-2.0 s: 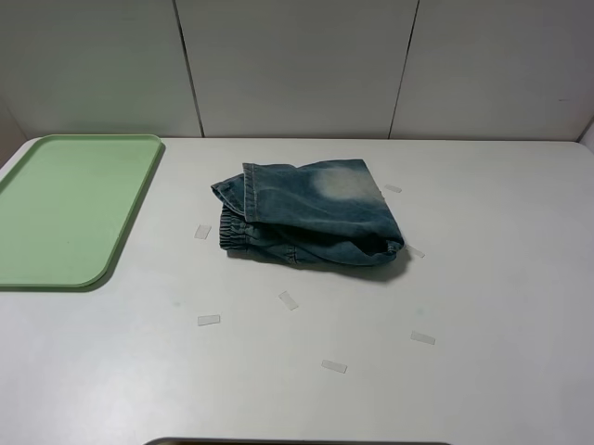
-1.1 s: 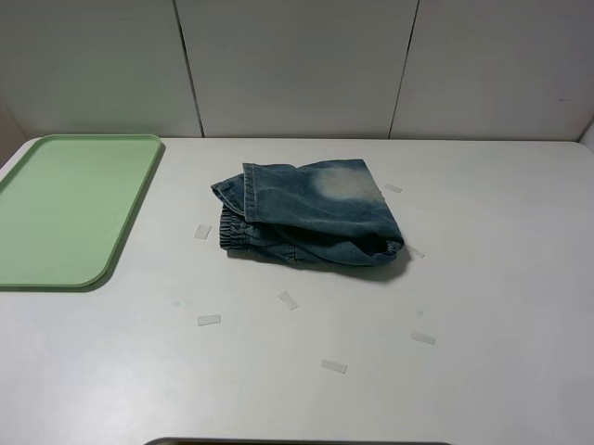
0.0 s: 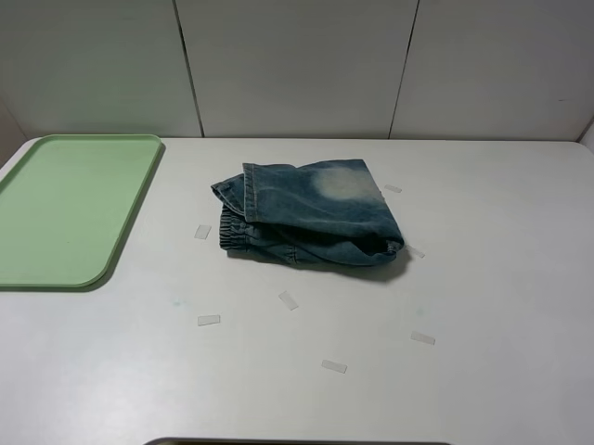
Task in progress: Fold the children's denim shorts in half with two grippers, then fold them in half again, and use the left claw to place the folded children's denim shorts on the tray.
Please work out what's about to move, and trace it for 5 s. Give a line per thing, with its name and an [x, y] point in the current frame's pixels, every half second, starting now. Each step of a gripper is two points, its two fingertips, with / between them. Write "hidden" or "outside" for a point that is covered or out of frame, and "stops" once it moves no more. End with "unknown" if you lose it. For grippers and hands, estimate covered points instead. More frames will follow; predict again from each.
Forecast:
left black gripper: outside outside outside outside outside [100, 139]/[41, 170] [181, 141]/[134, 176] [217, 164]/[176, 199] [237, 179]/[196, 208] [265, 193]/[222, 216] [279, 204]/[248, 220]

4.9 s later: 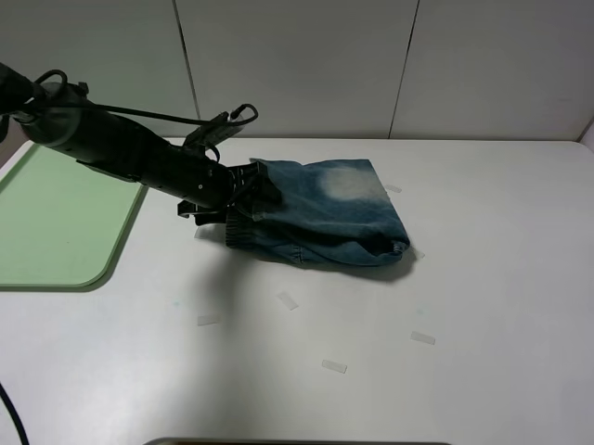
children's denim shorts: [317, 213] [326, 215] [317, 217] [297, 217] [228, 210] [172, 191] [127, 186] [99, 187] [75, 188] [67, 187] [67, 187]
left black gripper: [280, 199]/[239, 219] [273, 210]/[260, 219] [261, 205]/[251, 213] [240, 196]/[231, 203] [182, 175]/[174, 182] [131, 154]/[122, 160] [85, 147]/[76, 154] [50, 158]/[42, 165] [24, 165]/[16, 171] [29, 155]/[6, 169] [43, 142]/[2, 161]

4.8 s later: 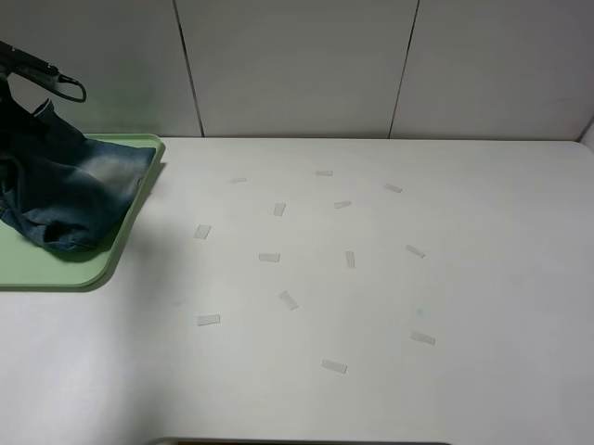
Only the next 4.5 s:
left black gripper: [39, 146]/[2, 167] [49, 137]/[1, 152] [59, 128]/[0, 136] [65, 123]/[0, 128] outside outside outside outside outside outside

